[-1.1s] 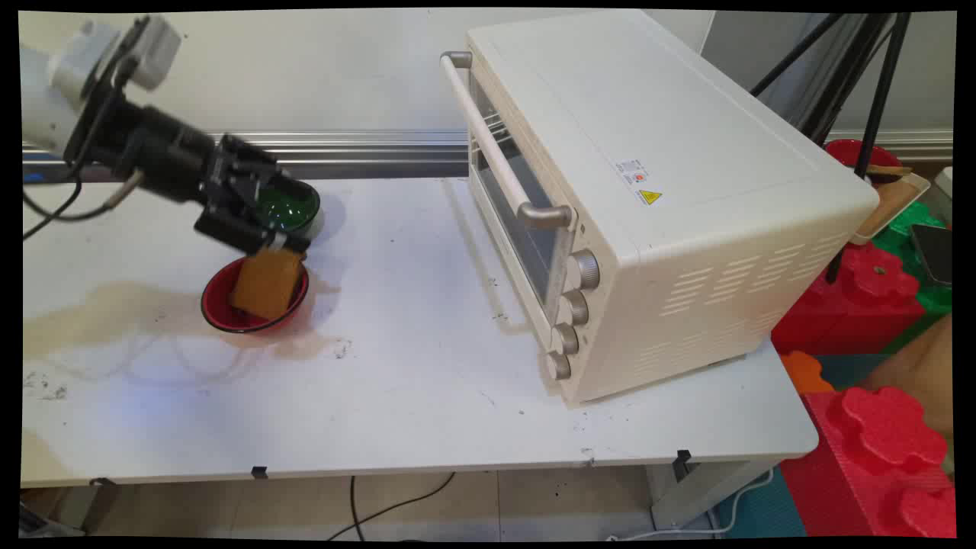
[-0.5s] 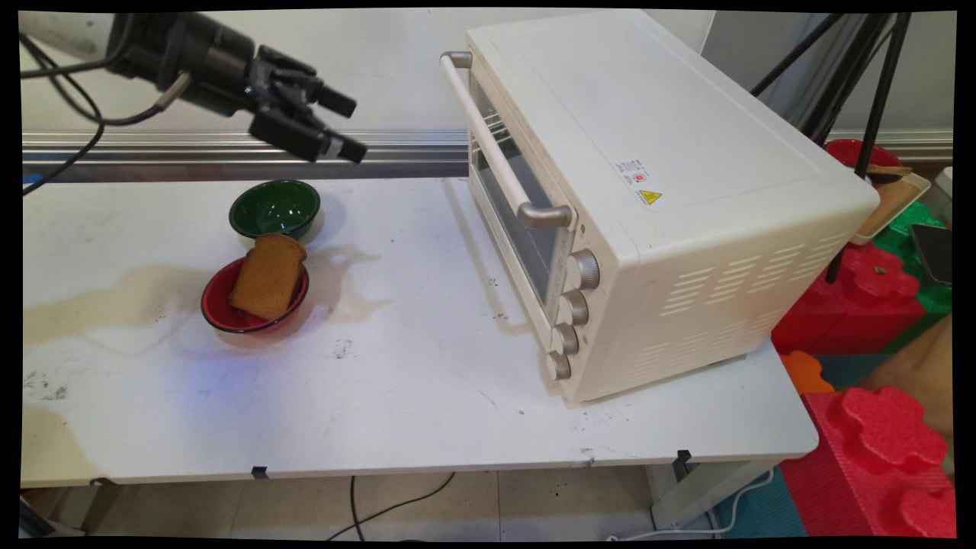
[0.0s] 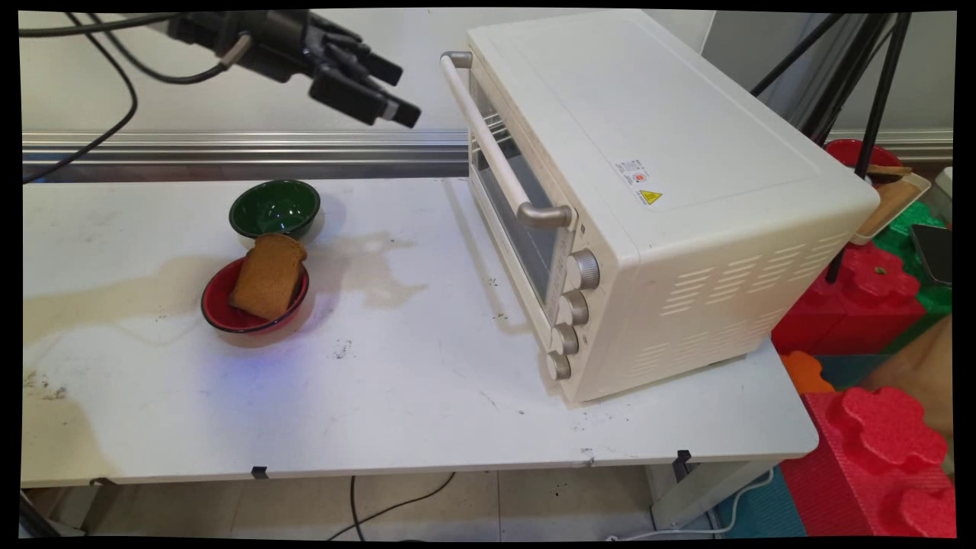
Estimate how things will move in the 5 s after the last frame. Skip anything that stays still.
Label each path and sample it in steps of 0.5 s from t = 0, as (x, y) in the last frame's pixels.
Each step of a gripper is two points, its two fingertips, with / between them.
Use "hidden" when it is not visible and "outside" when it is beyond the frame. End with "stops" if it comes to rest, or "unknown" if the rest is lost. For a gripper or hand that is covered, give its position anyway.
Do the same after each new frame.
oven door with glass window: (511, 195) (511, 195) (511, 195) (511, 195) (511, 195) (503, 197) (492, 201) (469, 213) (447, 228) (435, 243) (433, 251)
black robot gripper: (418, 117)/(400, 75) (457, 116)/(440, 78) (497, 114)/(480, 81) (504, 120)/(492, 97) (511, 126)/(503, 112) (499, 141)/(492, 129) (478, 162)/(473, 150) (440, 196)/(435, 183) (400, 236)/(396, 222) (375, 271)/(372, 255) (369, 286)/(366, 271)

